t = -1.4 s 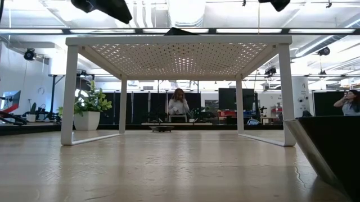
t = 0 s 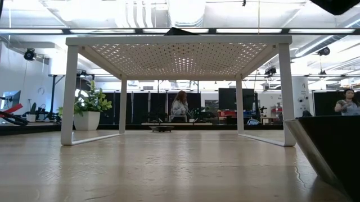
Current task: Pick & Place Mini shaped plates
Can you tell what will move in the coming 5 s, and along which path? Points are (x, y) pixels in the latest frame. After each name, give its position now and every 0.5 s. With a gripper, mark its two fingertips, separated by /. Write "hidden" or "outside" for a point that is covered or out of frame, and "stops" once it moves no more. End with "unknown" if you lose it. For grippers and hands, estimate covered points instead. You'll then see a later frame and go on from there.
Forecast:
glossy black mini dish: (333, 149) (333, 149) (333, 149) (333, 149) (333, 149) (334, 147) (328, 37) hidden (209, 11) (212, 25) hidden
robot's right gripper: outside outside outside outside outside outside outside outside (233, 0)/(233, 1) (228, 29)/(228, 29) (235, 45)/(235, 45)

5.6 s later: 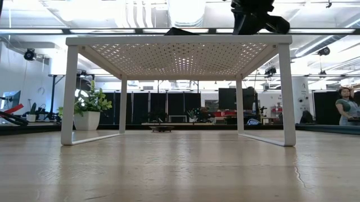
robot's left gripper: outside outside outside (142, 25)/(144, 24) (131, 61)/(132, 60) (129, 91)/(131, 90) (128, 101)/(129, 100) (133, 106)/(135, 105) (132, 112)/(133, 110) (144, 118)/(145, 117) (147, 124)/(149, 123)
robot's right gripper: (234, 46)/(236, 46) (228, 29)/(232, 32) (241, 4)/(243, 7) outside/(256, 2) (252, 2)/(253, 5) stops

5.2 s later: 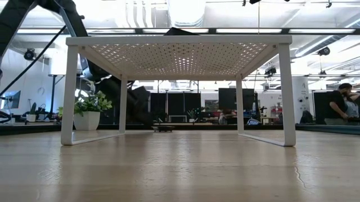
black footed mini plate: (163, 128) (166, 127) (167, 128) (169, 128) (170, 128) (171, 128) (171, 128) (173, 127) (172, 128) (167, 125) (158, 124)
robot's left gripper: (150, 122)/(151, 121) (151, 125)/(152, 124) (153, 123)/(155, 122) (156, 123)/(158, 121) (157, 123)/(159, 122) (162, 119)/(163, 118) (164, 118)/(166, 117) (163, 123)/(165, 122) (164, 123)/(165, 123) (162, 125)/(162, 125) (153, 125)/(153, 125)

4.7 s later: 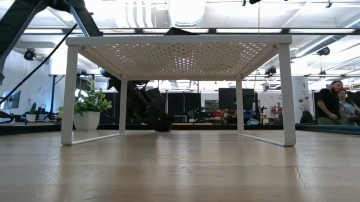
black footed mini plate: (164, 123) (154, 124) (155, 127) (156, 128) (156, 128) (157, 127) (158, 118) hidden hidden (162, 8) (176, 22)
robot's left gripper: (160, 126)/(160, 126) (150, 126)/(150, 126) (147, 118)/(147, 118) (144, 119)/(146, 119) (146, 121)/(148, 121) (146, 127)/(148, 126) (150, 122)/(150, 122) (144, 88)/(144, 88) (137, 49)/(137, 49) (145, 14)/(145, 14) (156, 28)/(156, 28)

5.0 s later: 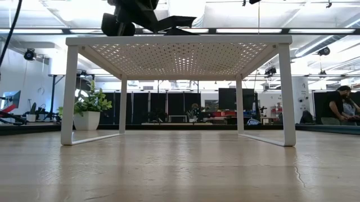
black footed mini plate: (176, 22) (181, 16) (179, 27) (180, 29) stops
robot's left gripper: (156, 28)/(156, 28) (160, 22)/(161, 22) (160, 24)/(161, 21) (160, 22)/(162, 19) outside outside outside outside stops
robot's right gripper: (250, 1)/(251, 3) (250, 1)/(251, 3) (250, 1)/(251, 3) (251, 1)/(251, 3) outside outside outside outside outside outside outside

